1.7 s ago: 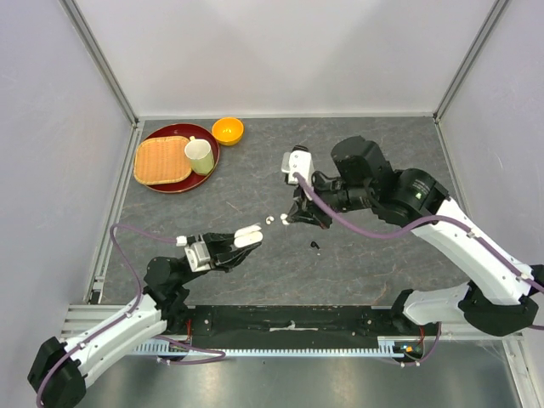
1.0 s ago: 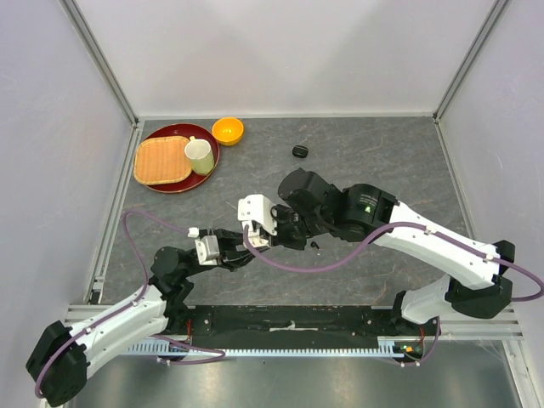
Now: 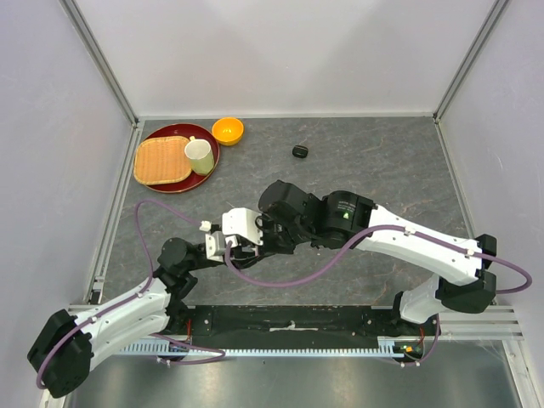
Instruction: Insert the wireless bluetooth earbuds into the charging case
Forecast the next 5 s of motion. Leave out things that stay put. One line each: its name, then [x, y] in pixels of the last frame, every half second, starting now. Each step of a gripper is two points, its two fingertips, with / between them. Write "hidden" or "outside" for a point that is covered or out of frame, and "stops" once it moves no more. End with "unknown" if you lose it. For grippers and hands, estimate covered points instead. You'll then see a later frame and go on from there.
white charging case: [250, 245] hidden hidden [256, 237] [252, 230] [245, 229] [242, 229] [240, 229] stops
white earbud: hidden hidden hidden hidden [247, 234] [240, 234] [237, 235] stops
robot's left gripper: [274, 242]/[275, 251] [275, 245]/[276, 253] [274, 243]/[276, 251] [272, 236]/[274, 244] [261, 227]/[264, 235] [253, 227]/[257, 235] [252, 227]/[255, 235] [249, 227]/[252, 234] stops
robot's right gripper: [263, 244]/[263, 244] [261, 247]/[261, 246] [259, 251]/[259, 240] [270, 235]/[275, 207] [314, 161]/[342, 146] [306, 164]/[324, 160] [276, 199]/[286, 198] [260, 205]/[268, 205] [262, 213]/[270, 214] [262, 213]/[269, 214] [256, 219]/[263, 219]

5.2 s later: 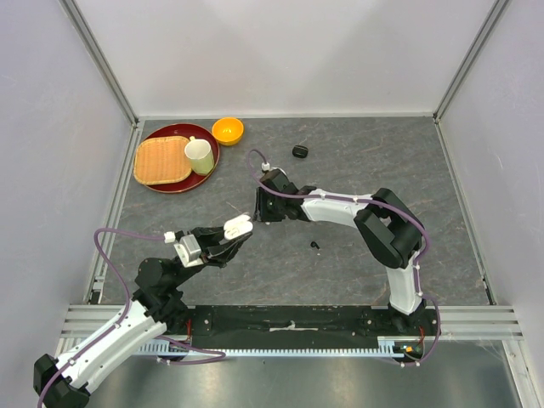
white charging case: [238, 226] [237, 225] [237, 225] [237, 225] [237, 225] [237, 225] [238, 225] [241, 226] [244, 228] [248, 232] [253, 236]
white earbud: [234, 232] [233, 231] [233, 231] [233, 231] [233, 231] [233, 231] [233, 231] [236, 232] [239, 233] [243, 238] [247, 241]
white earbud: [268, 222] [268, 222] [272, 222] [274, 223] hidden hidden [290, 201] [292, 215] [294, 226] [292, 231] [284, 238]
robot's left gripper: [247, 224]/[251, 231] [246, 223]/[250, 230] [246, 223]/[251, 230] [246, 222]/[250, 229] [245, 222]/[250, 229] [245, 222]/[250, 229] [245, 222]/[250, 229] [249, 223]/[253, 230] [252, 225]/[256, 232] [257, 230]/[260, 238] [263, 235]/[266, 243]
robot's right gripper: [256, 218]/[263, 218] [263, 216]/[270, 217] [268, 216]/[274, 216] [274, 218]/[277, 218] [281, 219]/[282, 219] [287, 215]/[287, 215] [291, 200]/[291, 200] [294, 213]/[294, 213] [298, 225]/[298, 225] [298, 232]/[298, 232] [289, 236]/[288, 235]

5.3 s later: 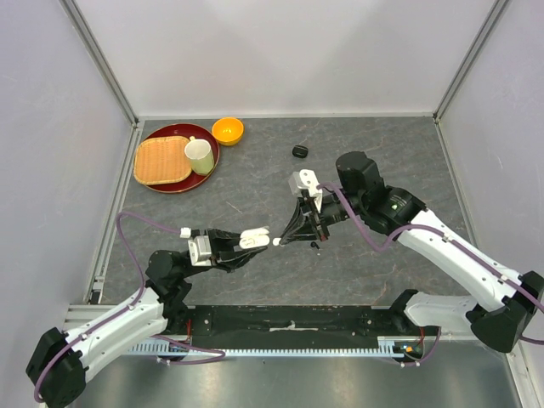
white earbud: [277, 241] [270, 241] [264, 241] [264, 241] [262, 239] [263, 237] [265, 237] [266, 237] [266, 237] [267, 237] hidden
robot's right gripper: [281, 240]/[281, 240] [272, 239]/[272, 239] [268, 239]/[268, 239] [267, 237]/[267, 237] [268, 238]/[268, 234] [270, 242]/[268, 230] [277, 228]/[279, 211] [269, 199]/[283, 188] [260, 203]/[276, 197] [258, 207]/[272, 202] [266, 224]/[280, 220]

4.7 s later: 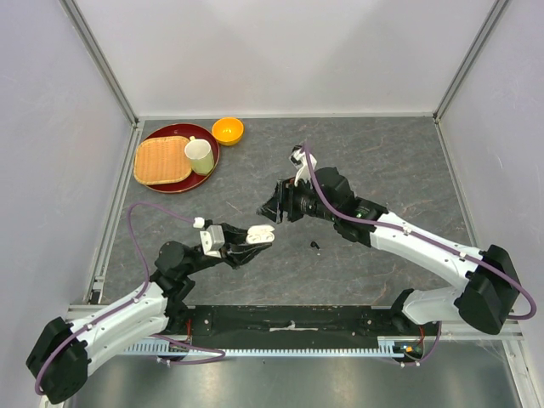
white charging case: [260, 234] [265, 232] [268, 228] [270, 225] [272, 221] [272, 216] [269, 216] [265, 217] [262, 220] [260, 222] [258, 224]
robot's left gripper: [269, 235]/[271, 242] [273, 233]/[276, 240] [275, 226]/[278, 233] [276, 227]/[279, 233] [277, 226]/[280, 232] [283, 220]/[287, 223] [271, 221]/[276, 222] [269, 222]/[273, 222] [266, 223]/[271, 222] [258, 223]/[268, 223] [242, 215]/[254, 215]
robot's right gripper: [259, 211]/[273, 206] [269, 223]/[283, 220] [279, 212]/[294, 211] [271, 216]/[286, 214] [283, 217]/[301, 217] [309, 219]/[327, 224] [308, 222]/[327, 226] [304, 226]/[323, 229] [302, 225]/[321, 229] [301, 225]/[320, 229] [304, 224]/[325, 225]

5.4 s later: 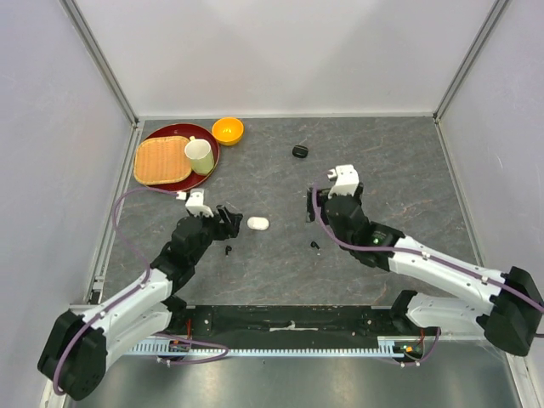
black charging case: [300, 151] [300, 151] [300, 152] [299, 152] [299, 153] [298, 153] [294, 166] [296, 186] [290, 203] [284, 213] [280, 215]
robot's left gripper: [222, 214]/[240, 214] [216, 210]/[239, 212] [220, 211]/[244, 215] [218, 212]/[242, 216] [218, 215]/[242, 218] [218, 215]/[242, 219] [216, 203]/[241, 209] [225, 207]/[247, 209] [241, 205]/[258, 207] [259, 212]/[268, 222] [270, 213]/[277, 220]
robot's right gripper: [310, 200]/[339, 196] [311, 167]/[336, 156] [303, 163]/[317, 145] [299, 163]/[309, 146] [299, 161]/[307, 147] [300, 159]/[305, 151] [295, 170]/[300, 162] [300, 199]/[306, 189] [295, 214]/[300, 201] [288, 222]/[293, 209] [283, 225]/[287, 211]

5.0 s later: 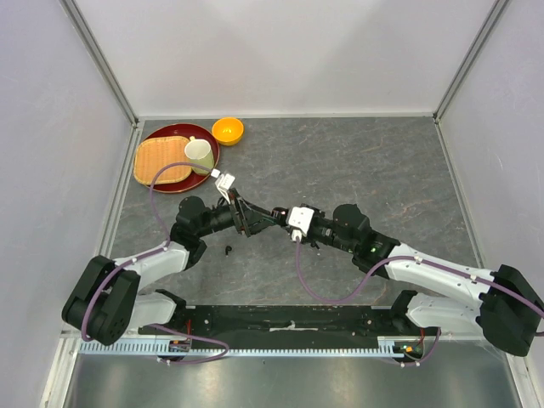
black charging case: [280, 215] [278, 215] [275, 215] [267, 215] [267, 198] [266, 204] [265, 210] stops
robot's left gripper: [271, 213]/[277, 220] [279, 213]/[282, 217] [281, 214]/[282, 215] [268, 214]/[270, 217] [268, 196]/[270, 200] [268, 206]/[270, 212] [265, 208]/[267, 214] [268, 210]/[270, 216] stops
robot's right gripper: [282, 225]/[287, 211] [279, 225]/[284, 211] [278, 225]/[283, 210] [281, 214]/[304, 192] [317, 166]/[337, 178] [292, 201]/[301, 217] [274, 204]/[276, 221] [263, 208]/[263, 221] stops

